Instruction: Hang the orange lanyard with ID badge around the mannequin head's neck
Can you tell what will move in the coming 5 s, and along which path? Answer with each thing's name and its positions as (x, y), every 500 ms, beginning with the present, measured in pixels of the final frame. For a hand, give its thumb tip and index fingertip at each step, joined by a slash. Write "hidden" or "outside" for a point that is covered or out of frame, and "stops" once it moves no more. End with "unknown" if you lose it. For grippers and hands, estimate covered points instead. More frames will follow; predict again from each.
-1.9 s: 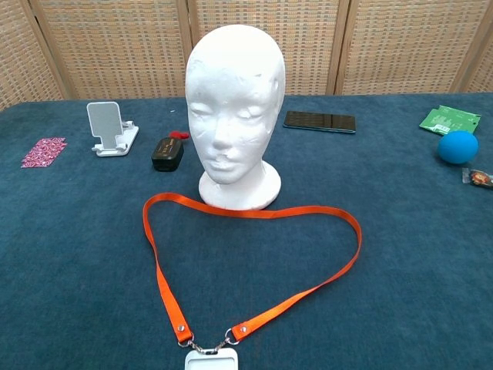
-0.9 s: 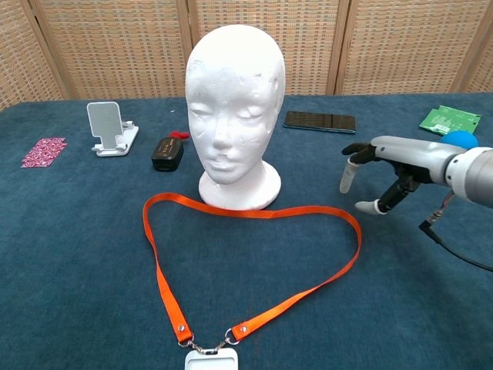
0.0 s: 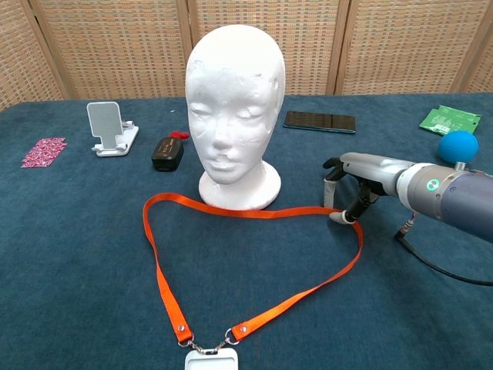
left robot hand: outside outside outside outside (71, 157)/(92, 129) (132, 176)/(146, 161) (165, 195)/(175, 185) (176, 203)/(182, 196) (175, 199)/(178, 196) (170, 194)/(173, 191) (153, 188)/(157, 186)
right robot hand: (330, 216)/(328, 208) (327, 217)/(327, 210) (327, 217)/(332, 214) (330, 217)/(336, 214) (333, 213)/(338, 210) (330, 210)/(336, 207) (327, 208)/(332, 206) (325, 210)/(330, 207) (324, 210)/(329, 207) (324, 207)/(329, 205) (326, 218)/(332, 215)

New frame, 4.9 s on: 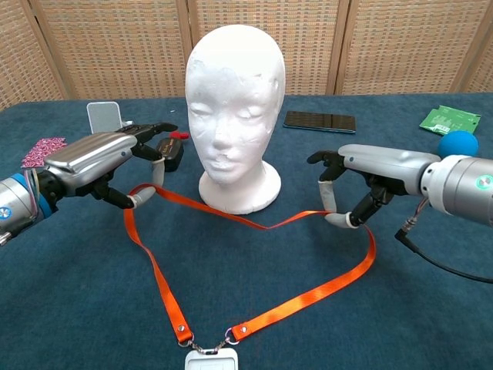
orange lanyard with ID badge: (239, 284) (238, 284) (238, 275) (236, 264) (232, 231) (234, 161) (242, 119) (242, 114) (248, 123) (258, 159) (271, 193)
left robot hand: (154, 189)/(157, 187) (150, 183)/(154, 182) (146, 161)/(150, 159) (140, 139)/(145, 138) (149, 82)/(153, 81) (151, 35)/(155, 31) (160, 8)/(163, 4) (163, 6)/(166, 4) (175, 27)/(177, 24) (188, 56)/(194, 15) (180, 70)/(185, 8)
right robot hand: (326, 216)/(331, 213) (327, 226)/(333, 222) (332, 214)/(337, 209) (332, 193)/(337, 188) (325, 123)/(331, 117) (345, 29)/(353, 24) (343, 0)/(350, 0) (337, 1)/(342, 0) (340, 6)/(341, 1) (340, 41)/(337, 19) (356, 54)/(353, 2)

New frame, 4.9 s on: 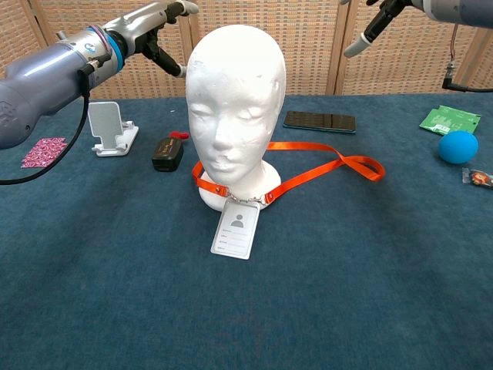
orange lanyard with ID badge: (271, 193) (271, 193) (271, 193) (271, 193) (271, 193) (271, 193) (271, 193) (272, 193) (274, 197) (275, 210) (278, 229)
left robot hand: (192, 72)/(197, 10) (132, 58)/(139, 0) outside outside outside outside outside outside outside outside outside
right robot hand: (346, 54)/(343, 2) (395, 55)/(393, 0) (444, 101)/(421, 51) (413, 174)/(366, 142) (352, 216)/(299, 189) (317, 236)/(268, 210) (291, 258)/(244, 232) (283, 277)/(237, 253) (294, 285)/(245, 261) (308, 310)/(251, 288) (353, 335)/(284, 315)

